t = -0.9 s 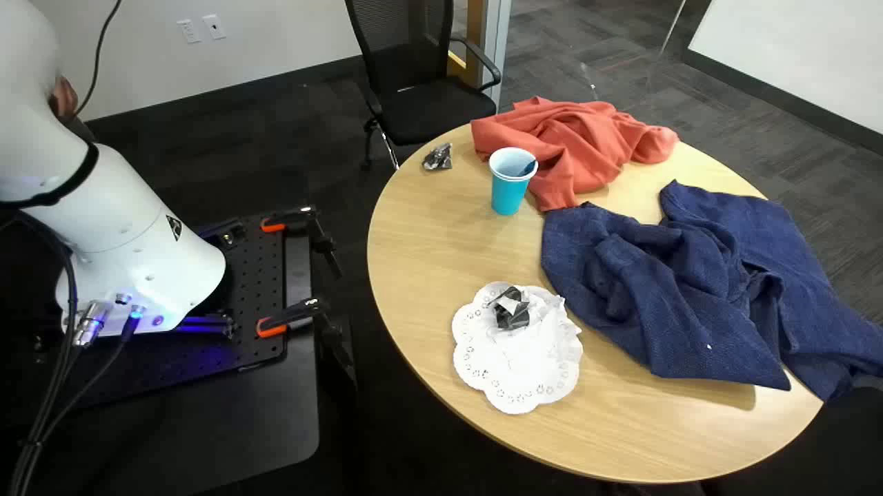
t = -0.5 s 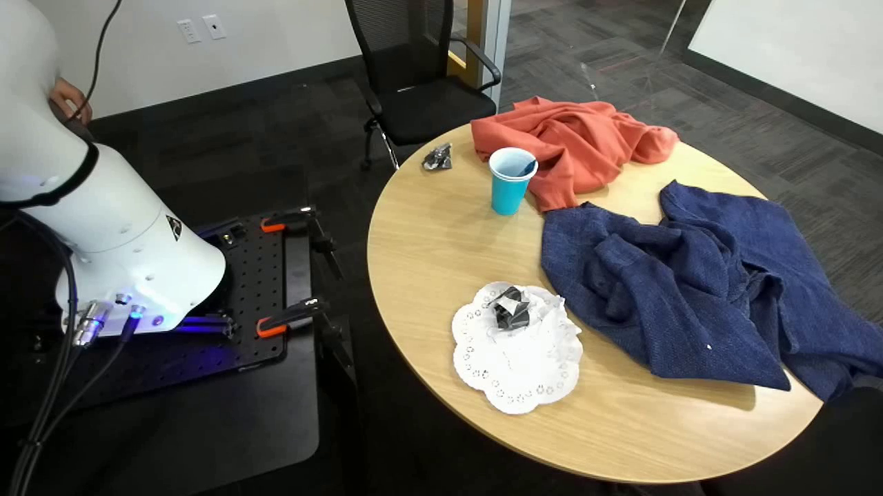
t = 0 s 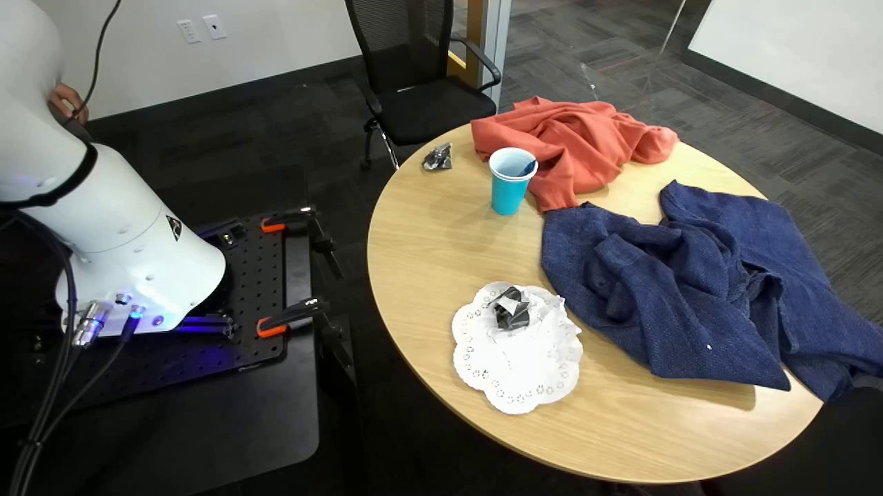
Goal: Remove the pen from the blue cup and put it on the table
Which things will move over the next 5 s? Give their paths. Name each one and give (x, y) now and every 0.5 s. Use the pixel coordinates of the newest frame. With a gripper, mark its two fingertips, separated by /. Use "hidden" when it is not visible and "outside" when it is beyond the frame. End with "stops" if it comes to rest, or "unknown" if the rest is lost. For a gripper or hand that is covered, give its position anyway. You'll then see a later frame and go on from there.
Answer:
gripper: outside (463, 8)/outside (490, 73)/(480, 46) (491, 105)/(481, 79) (492, 106)/(482, 80) (504, 134)/(497, 106) (512, 152)/(505, 125) (512, 152)/(506, 134) (515, 159)/(512, 146) (519, 166)/(517, 156) (523, 173)/(520, 164)

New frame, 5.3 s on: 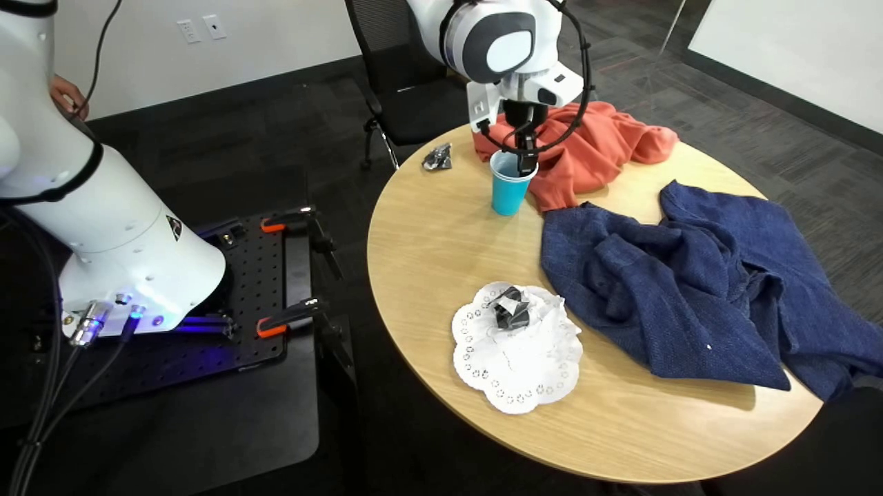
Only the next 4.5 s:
blue pen: (516, 183) (516, 183) (515, 172) (515, 147) (506, 125) (475, 133) (443, 157) (431, 177) (438, 197) (452, 201)
gripper: (525, 177)/(523, 169) (526, 175)/(524, 171) (525, 164)/(523, 159) (528, 137)/(528, 133) (518, 107)/(517, 103) (486, 125)/(487, 120) (453, 154)/(455, 148) (434, 180)/(437, 175) (433, 194)/(439, 188) (431, 200)/(449, 179)

